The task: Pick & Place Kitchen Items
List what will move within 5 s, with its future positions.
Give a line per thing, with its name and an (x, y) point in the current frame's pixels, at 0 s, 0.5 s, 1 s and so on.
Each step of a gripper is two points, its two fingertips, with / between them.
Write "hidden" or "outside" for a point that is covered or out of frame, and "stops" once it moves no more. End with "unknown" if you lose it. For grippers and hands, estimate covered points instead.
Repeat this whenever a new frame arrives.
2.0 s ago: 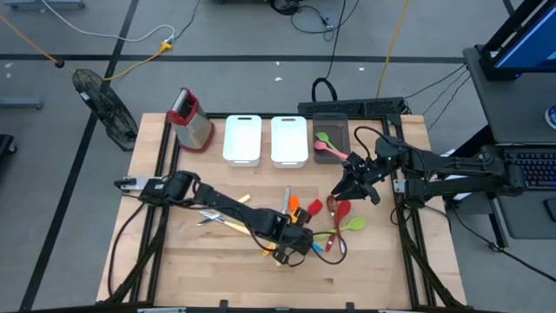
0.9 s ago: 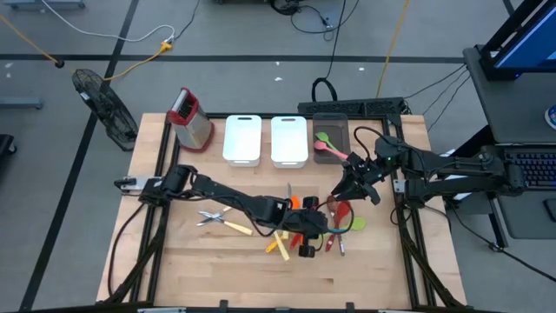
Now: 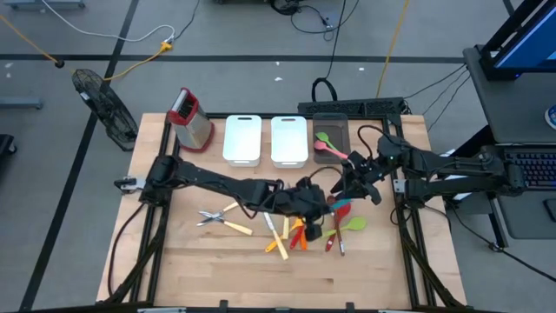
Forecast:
blue spatula: (328, 211) (320, 190) (317, 171) (321, 158) (328, 145) (334, 132) stops
robot's left gripper: (331, 210)/(332, 210) (325, 187)/(325, 187) (321, 167)/(321, 167) (322, 142)/(322, 142) (335, 127)/(335, 127) (337, 126)/(337, 126) (339, 130)/(339, 130) (340, 124)/(340, 124) (340, 124)/(340, 124) (340, 126)/(340, 126) (336, 114)/(337, 116)
robot's right gripper: (336, 198)/(332, 193) (334, 188)/(329, 181) (328, 164)/(326, 157) (330, 166)/(329, 159) (329, 155)/(330, 147) (328, 149)/(332, 137) (325, 145)/(327, 135) (322, 142)/(323, 135) (319, 140)/(319, 140) (320, 142)/(320, 142) (320, 149)/(320, 149)

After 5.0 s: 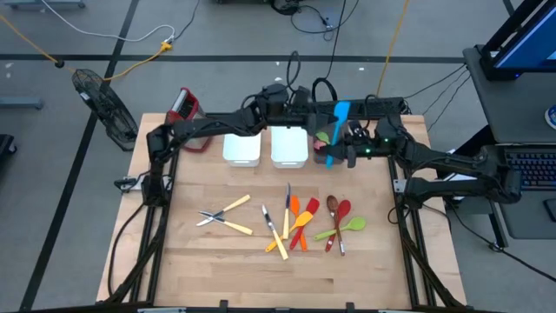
blue spatula: (337, 132) (342, 146) (342, 143) (342, 144) (341, 145) (340, 145) (340, 145) (339, 144) (339, 147) stops
robot's left gripper: (336, 114)/(337, 116) (325, 97)/(327, 100) (325, 113)/(328, 117) (326, 114)/(328, 119) (325, 110)/(326, 115) (323, 106)/(325, 112) (323, 106)/(325, 112) (323, 107)/(325, 112) (324, 111)/(326, 116) (324, 129)/(325, 134) (322, 170)/(324, 176)
robot's right gripper: (320, 149)/(320, 149) (332, 162)/(332, 163) (333, 155)/(333, 156) (330, 155)/(330, 155) (330, 151)/(331, 152) (331, 149)/(331, 150) (331, 145)/(333, 150) (331, 137)/(333, 146) (338, 133)/(339, 141) (346, 132)/(346, 139) (359, 139)/(355, 141)

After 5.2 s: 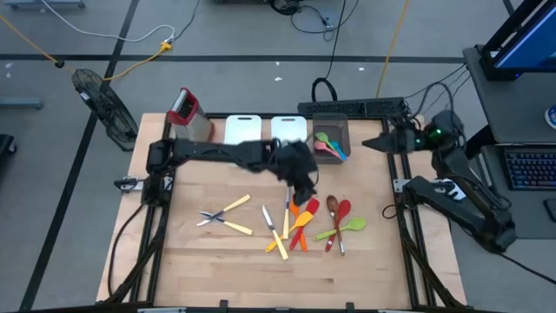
yellow spatula: (290, 231) (290, 231) (290, 231) (290, 231) (290, 231) (290, 231) (290, 231) (288, 229) (299, 219) (319, 190) (339, 162)
cream-handled knife: (287, 211) (287, 211) (287, 211) (287, 211) (287, 211) (287, 211) (286, 210) (285, 210) (293, 203) (298, 200) (302, 197)
robot's left gripper: (315, 185)/(317, 193) (308, 208)/(309, 217) (302, 222)/(303, 231) (298, 220)/(300, 229) (297, 224)/(298, 232) (294, 223)/(296, 231) (294, 226)/(295, 232) (295, 227)/(295, 227) (309, 218)/(309, 218) (333, 198)/(333, 199) (343, 159)/(343, 159)
robot's right gripper: (367, 143)/(363, 143) (376, 148)/(371, 147) (377, 148)/(371, 147) (377, 150)/(371, 149) stops

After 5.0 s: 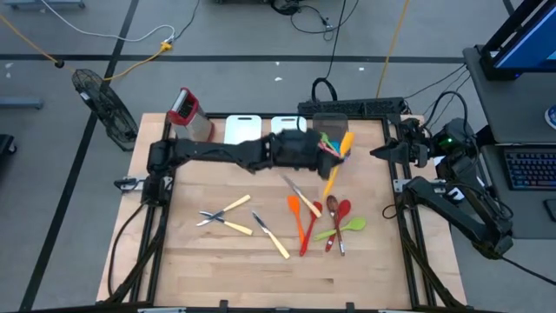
yellow spatula: (339, 162) (334, 134) (333, 130) (329, 137) (328, 143) (328, 146) (331, 148) stops
robot's left gripper: (343, 159)/(343, 159) (337, 128)/(337, 128) (336, 126)/(336, 125) (330, 132)/(331, 132) (329, 141)/(329, 141) (328, 141)/(328, 141) (332, 141)/(332, 141) (329, 143)/(330, 142) (328, 140)/(332, 135) (331, 129)/(335, 122) (348, 154)/(351, 153)

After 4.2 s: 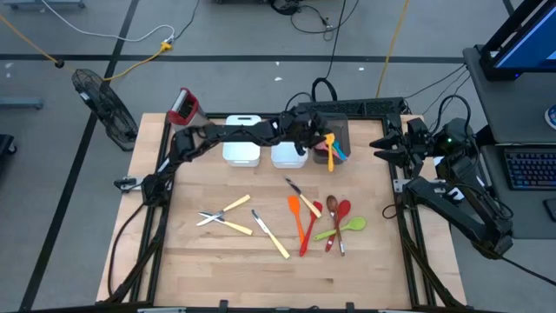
robot's left gripper: (327, 137)/(332, 131) (341, 127)/(344, 122) (344, 176)/(347, 178) (313, 213)/(318, 216) (309, 218)/(313, 224) (313, 225)/(318, 232) (310, 221)/(319, 232) (312, 222)/(320, 232) (310, 218)/(318, 228) (309, 221)/(317, 231) (305, 221)/(311, 229)

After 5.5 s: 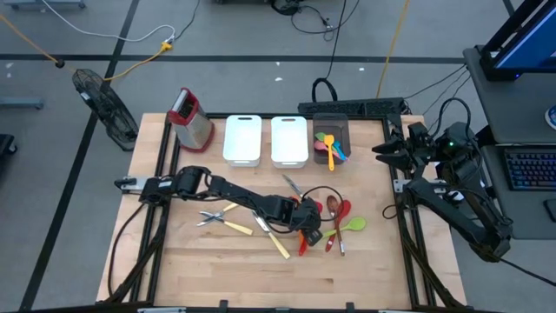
red spatula: (310, 228) (309, 226) (307, 223) (305, 221) (303, 221) (301, 222) (299, 228) (298, 227) (296, 222) (301, 221) (319, 195)
robot's left gripper: (306, 217)/(311, 224) (305, 216)/(309, 222) (306, 219)/(306, 219) (308, 217)/(308, 217) (308, 217)/(308, 217) (306, 218)/(307, 219) (308, 224)/(308, 224) (307, 227)/(307, 227) (304, 219)/(304, 219) (306, 219)/(306, 219) (328, 201)/(328, 201)
robot's right gripper: (376, 156)/(372, 150) (376, 154)/(372, 148) (375, 151)/(372, 145) (375, 151)/(372, 145) (375, 151)/(372, 145) (375, 151)/(372, 145) (375, 151)/(372, 145) (375, 151)/(372, 145) (375, 151)/(372, 145) (377, 165)/(372, 160) (363, 185)/(358, 184)

